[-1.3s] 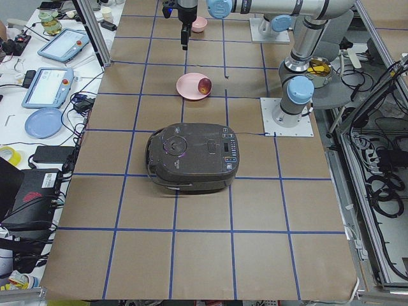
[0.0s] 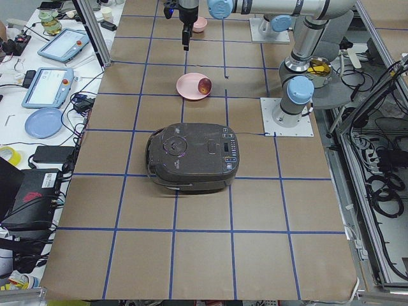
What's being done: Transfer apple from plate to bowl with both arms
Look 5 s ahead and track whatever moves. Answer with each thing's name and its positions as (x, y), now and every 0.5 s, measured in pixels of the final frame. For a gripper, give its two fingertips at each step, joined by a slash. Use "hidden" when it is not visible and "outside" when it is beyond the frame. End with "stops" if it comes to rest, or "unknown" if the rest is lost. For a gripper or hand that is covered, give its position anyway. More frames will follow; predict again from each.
red apple: (205, 85) (205, 85) (205, 85) (205, 85) (205, 85) (205, 85) (205, 85) (205, 85) (204, 84) (200, 79) (197, 72)
small pink bowl: (198, 24) (198, 24) (198, 24) (198, 24) (198, 24) (198, 24) hidden hidden (197, 24) (191, 24) (189, 28)
robot's left gripper: (187, 51)/(189, 39) (186, 52)/(189, 40) (185, 52)/(188, 40) (186, 53)/(188, 40) (186, 53)/(189, 41) (189, 56)/(192, 44) (195, 75)/(197, 63) (202, 90)/(203, 79) (204, 92)/(205, 82) (199, 87)/(200, 79) (194, 76)/(195, 68)
robot's right gripper: outside outside outside outside outside outside outside (192, 18)/(192, 10) (197, 24)/(197, 20) (195, 21)/(195, 21) (190, 31)/(190, 31)

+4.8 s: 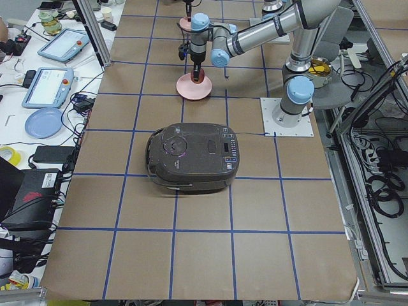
red apple: (198, 76) (195, 69) (193, 61) (191, 53) (189, 45) (186, 38) (187, 37) (190, 43) (191, 44) stops
small pink bowl: (188, 24) (189, 33) (190, 41) (191, 47) stops
robot's left gripper: (196, 81)/(197, 73) (191, 69)/(192, 61) (191, 64)/(191, 54) (192, 61)/(192, 51) (190, 52)/(188, 42) (189, 44)/(185, 34) (185, 43)/(183, 33) (188, 48)/(187, 38) (190, 50)/(188, 41) (188, 47)/(186, 34) (182, 45)/(182, 31)
robot's right gripper: (191, 24)/(191, 23) (193, 40)/(193, 40) (192, 43)/(194, 38) (189, 18)/(193, 9) outside outside stops

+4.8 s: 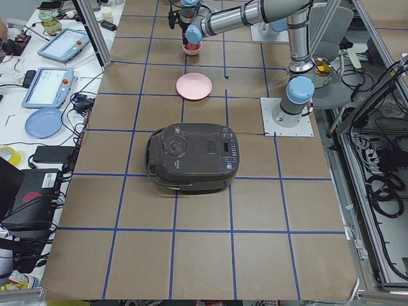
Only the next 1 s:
robot's left gripper: (185, 45)/(184, 32) (180, 45)/(181, 31) (181, 53)/(183, 39)

